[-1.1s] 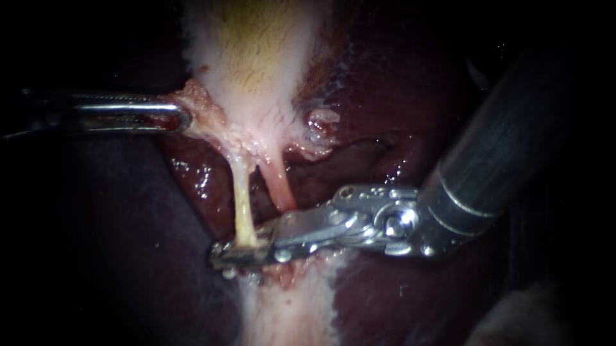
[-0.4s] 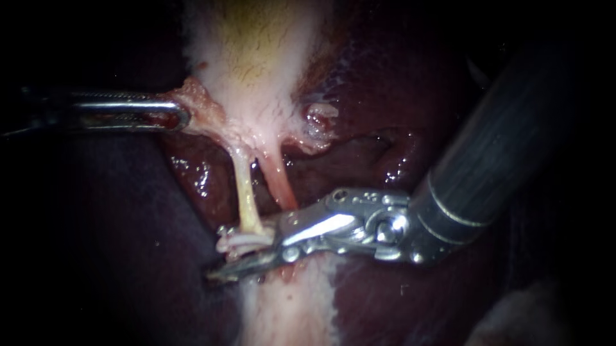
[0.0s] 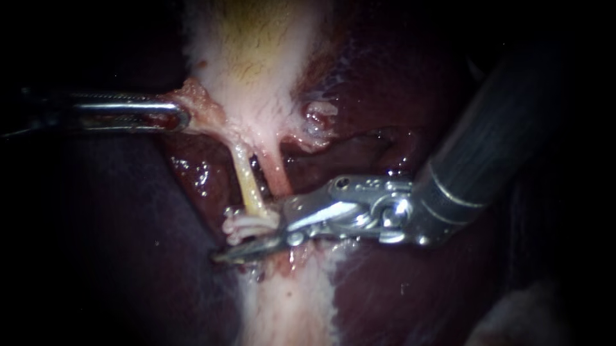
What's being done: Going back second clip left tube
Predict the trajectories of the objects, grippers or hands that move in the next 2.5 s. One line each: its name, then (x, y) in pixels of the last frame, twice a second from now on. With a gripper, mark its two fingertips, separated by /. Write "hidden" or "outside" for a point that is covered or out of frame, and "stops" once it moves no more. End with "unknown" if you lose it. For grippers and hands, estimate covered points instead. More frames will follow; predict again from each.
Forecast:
white surgical clip: (251, 223) (257, 221) (256, 219) (256, 219) (265, 222) (270, 223)
gallbladder with duct and artery: (257, 93) (257, 93) (257, 93) (257, 93) (268, 96) (275, 98)
left gripper: (188, 114)/(186, 124) (188, 115)/(186, 125) (186, 115)/(184, 125) (186, 115)/(184, 125) (207, 119)/(205, 130) (222, 121)/(220, 131)
right gripper: (228, 214)/(212, 258) (255, 198)/(240, 252) (331, 174)/(321, 234) (373, 168)/(374, 232) stops

